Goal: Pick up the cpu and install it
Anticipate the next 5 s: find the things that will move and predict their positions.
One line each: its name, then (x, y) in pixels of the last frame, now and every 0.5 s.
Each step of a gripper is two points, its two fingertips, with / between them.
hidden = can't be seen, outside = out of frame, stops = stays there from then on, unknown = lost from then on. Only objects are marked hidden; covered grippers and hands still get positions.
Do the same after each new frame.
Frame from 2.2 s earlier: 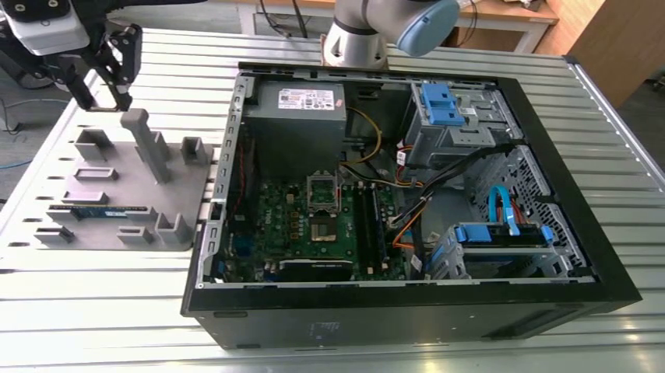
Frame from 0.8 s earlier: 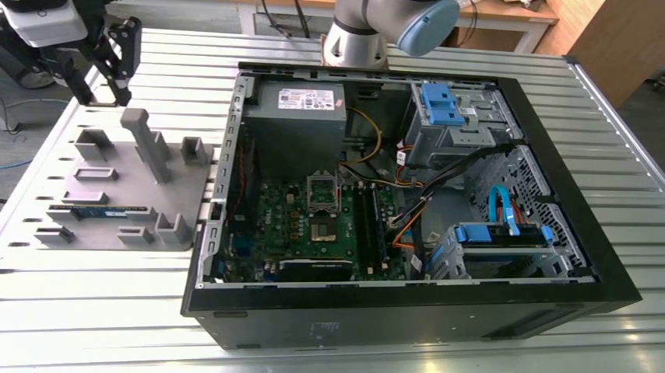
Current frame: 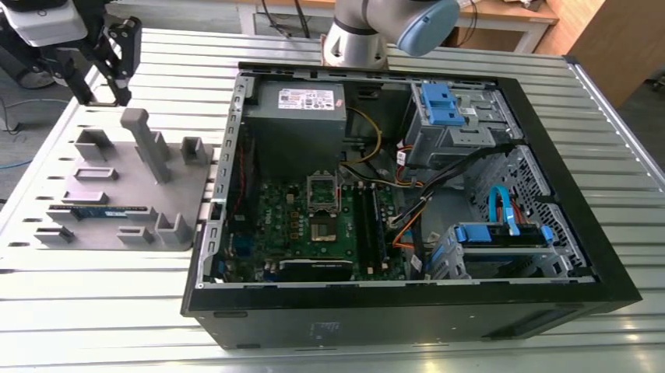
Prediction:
square silver CPU: (102, 95) (106, 95) (111, 94) (115, 94) (120, 93) (127, 92) (134, 91) (141, 90) (149, 90) (156, 90) (163, 90)
gripper: (128, 111)/(96, 110) (129, 110)/(97, 110) (133, 110)/(101, 110) (139, 109)/(107, 109) (144, 108)/(112, 108) (150, 108)/(119, 107) (157, 107)/(126, 106) (164, 106)/(132, 106) (170, 105)/(139, 105) (177, 104)/(146, 104) (184, 103)/(154, 103)

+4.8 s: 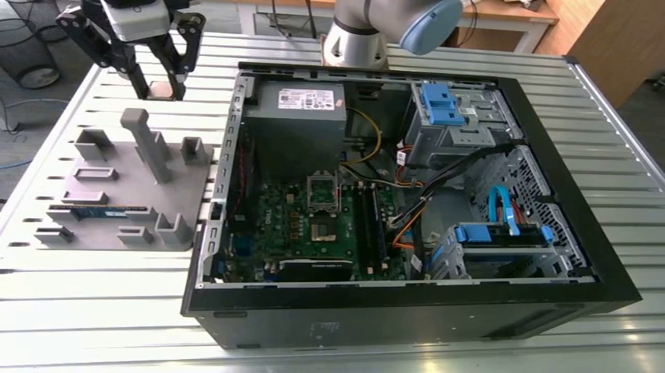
square silver CPU: (161, 90) (167, 89) (169, 89) (169, 89) (170, 89) (178, 89) (189, 89) (205, 90) (222, 90) (238, 91) (253, 91)
gripper: (182, 104)/(151, 103) (188, 103)/(158, 102) (190, 102)/(160, 102) (190, 102)/(160, 102) (191, 102)/(160, 101) (197, 102)/(166, 102) (208, 102)/(178, 102) (223, 102)/(193, 102) (241, 102)/(211, 102) (255, 102)/(226, 102) (271, 102)/(241, 102)

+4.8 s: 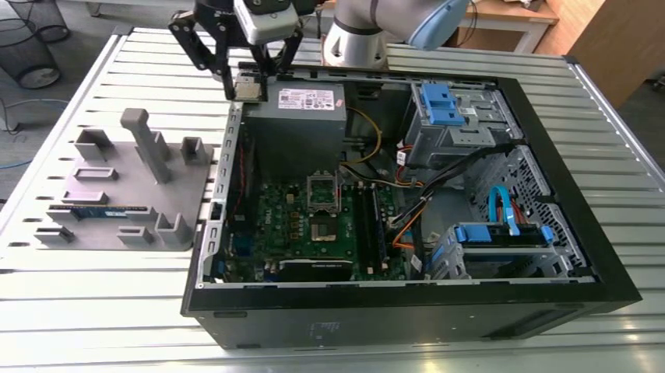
square silver CPU: (247, 91) (262, 92) (277, 92) (293, 93) (308, 93) (321, 93) (323, 94) (324, 95) stops
gripper: (265, 102)/(235, 102) (280, 102)/(250, 102) (294, 102)/(265, 102) (309, 102)/(280, 102) (323, 102)/(295, 102) (336, 102)/(307, 102) (339, 102)/(311, 102) (339, 102)/(311, 102) (339, 103)/(311, 103) stops

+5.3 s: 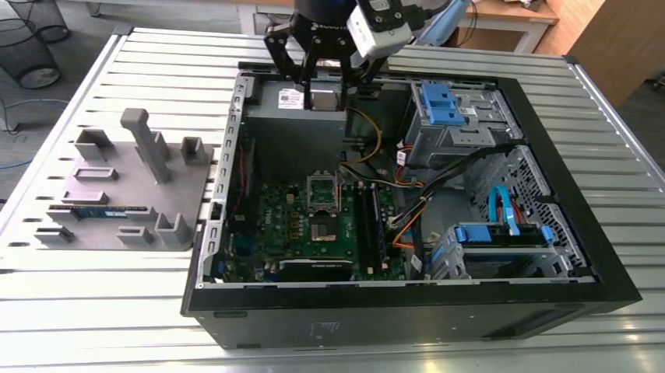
square silver CPU: (324, 100) (324, 101) (324, 102) (324, 104) (324, 109) (324, 114) (324, 119) (324, 123) (324, 130) (324, 137) (324, 144)
gripper: (340, 110)/(311, 109) (340, 111)/(311, 111) (340, 111)/(311, 111) (340, 113)/(311, 113) (340, 117)/(311, 117) (341, 121)/(311, 121) (341, 127)/(311, 126) (341, 132)/(311, 132) (341, 139)/(311, 139) (341, 145)/(311, 145) (341, 152)/(311, 152)

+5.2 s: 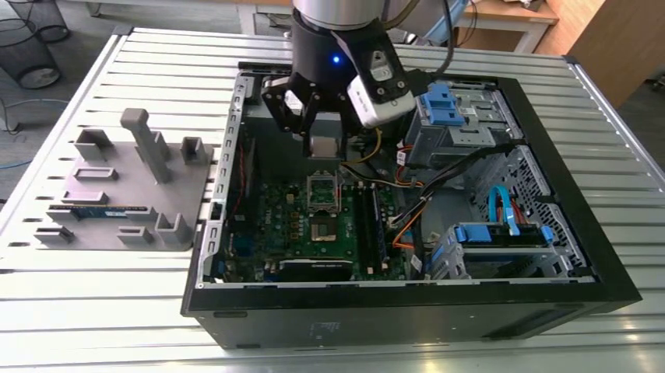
square silver CPU: (324, 147) (324, 152) (324, 156) (323, 160) (323, 165) (323, 166) (323, 168) (323, 169) (323, 172) stops
gripper: (341, 156)/(311, 155) (341, 164)/(311, 164) (341, 169)/(311, 169) (341, 172)/(312, 172) (341, 173)/(312, 173) (341, 173)/(312, 173) (341, 174)/(312, 174) (341, 177)/(312, 177) (340, 180)/(312, 180) stops

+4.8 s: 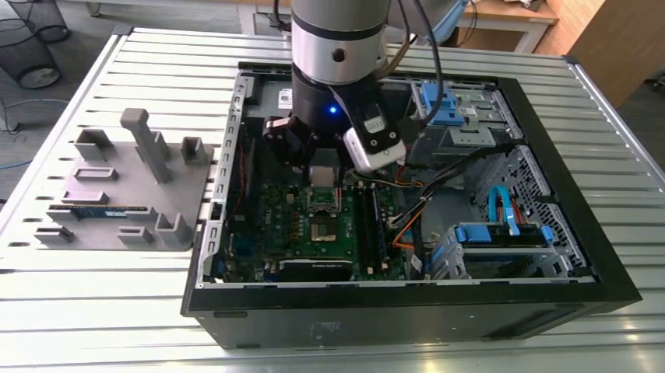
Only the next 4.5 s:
square silver CPU: (322, 176) (322, 178) (322, 179) (322, 180) (322, 181) (322, 182) (322, 184) (321, 188) stops
gripper: (340, 185)/(312, 185) (340, 185)/(311, 185) (340, 186)/(311, 186) (339, 187)/(311, 187) (339, 188)/(311, 189) (339, 190)/(311, 190) (339, 193)/(311, 193) (338, 195)/(311, 195) (338, 197)/(311, 197) (338, 200)/(311, 200)

